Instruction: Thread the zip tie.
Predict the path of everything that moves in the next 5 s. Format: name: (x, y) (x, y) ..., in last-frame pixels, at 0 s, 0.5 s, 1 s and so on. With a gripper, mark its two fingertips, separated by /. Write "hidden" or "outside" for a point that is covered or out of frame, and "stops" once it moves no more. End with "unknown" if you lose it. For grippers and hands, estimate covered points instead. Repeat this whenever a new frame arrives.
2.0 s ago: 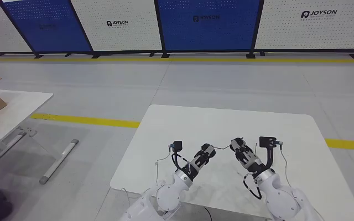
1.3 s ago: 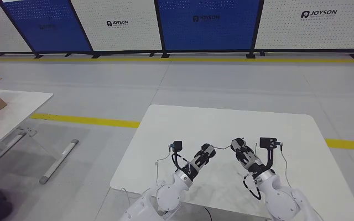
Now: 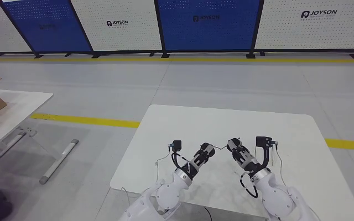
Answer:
black zip tie: (230, 144) (230, 146) (228, 148) (229, 150) (230, 153) (229, 151) stops
robot's right gripper: (228, 141)/(228, 141) (224, 141)/(231, 141) (224, 143)/(228, 143) (225, 143)/(225, 143) (225, 144)/(225, 144) (220, 146)/(228, 146) (223, 147)/(226, 147) (222, 148)/(222, 148) stops

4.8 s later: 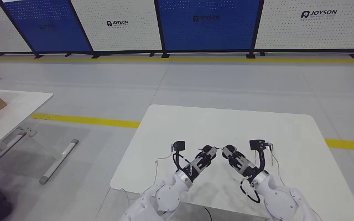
small gray part: hidden hidden hidden hidden hidden hidden hidden hidden (4, 106) (9, 111) (10, 115)

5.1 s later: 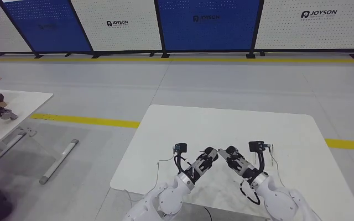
black zip tie: (211, 151) (206, 148) (205, 147) (203, 147) (204, 147) (206, 147) (209, 149) (210, 150) (211, 151) stops
black zip tie: (226, 150) (220, 145) (218, 144) (217, 144) (218, 144) (220, 145) (223, 147) (224, 148) (225, 149) stops
robot's left gripper: (216, 149)/(216, 149) (210, 144)/(210, 144) (211, 145)/(211, 144) (209, 144)/(209, 144) (210, 144)/(210, 144) (213, 144)/(213, 144) (215, 146)/(215, 146) (216, 147)/(216, 147) stops
robot's right gripper: (218, 150)/(226, 150) (227, 151)/(238, 152) (228, 151)/(246, 153) (229, 156)/(252, 150) (223, 160)/(246, 149) (220, 156)/(241, 147) (218, 153)/(229, 147) (217, 153)/(227, 147) (217, 152)/(225, 148) (221, 151)/(221, 151) (219, 153)/(219, 152)

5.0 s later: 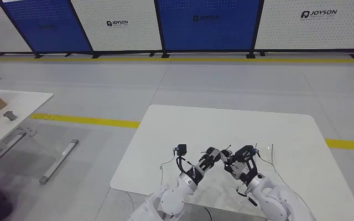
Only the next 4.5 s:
black zip tie: (223, 151) (222, 151) (222, 151) (222, 152) (223, 153) (223, 153) (223, 152) (222, 152) (219, 153) (216, 151)

